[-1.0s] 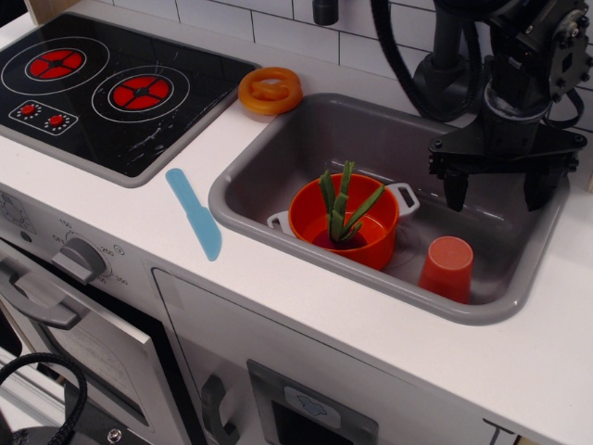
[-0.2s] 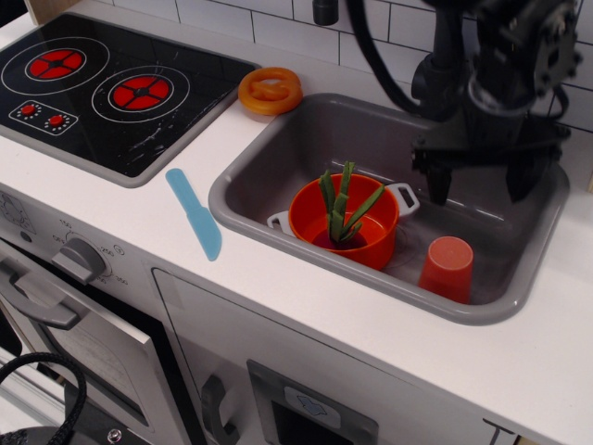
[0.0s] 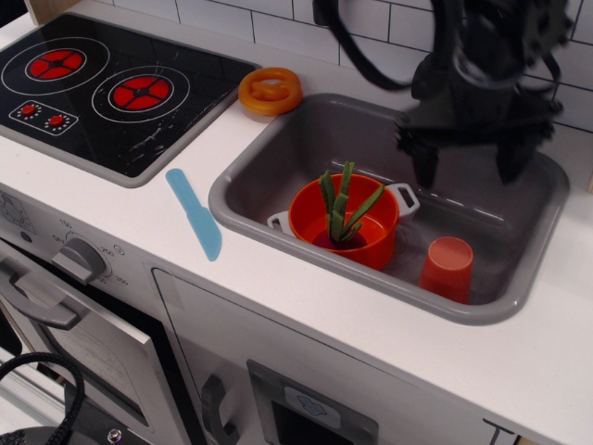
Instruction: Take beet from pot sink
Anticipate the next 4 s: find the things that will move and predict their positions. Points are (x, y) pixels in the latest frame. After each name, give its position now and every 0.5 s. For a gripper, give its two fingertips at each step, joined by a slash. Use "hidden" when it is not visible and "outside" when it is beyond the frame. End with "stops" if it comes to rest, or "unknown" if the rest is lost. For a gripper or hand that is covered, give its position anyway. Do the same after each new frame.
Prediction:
purple beet with green leaves: (343, 225) (343, 225) (332, 225) (337, 230) (339, 235) (357, 208) (389, 167) (440, 180) (499, 214)
black robot gripper: (425, 186)/(508, 182) (341, 183)/(422, 179) (290, 203)/(369, 204) (321, 216)/(377, 217) (347, 226)/(372, 225) (361, 198)/(379, 196) (386, 148)/(405, 144) (439, 168)/(457, 164) (511, 208)/(528, 204)

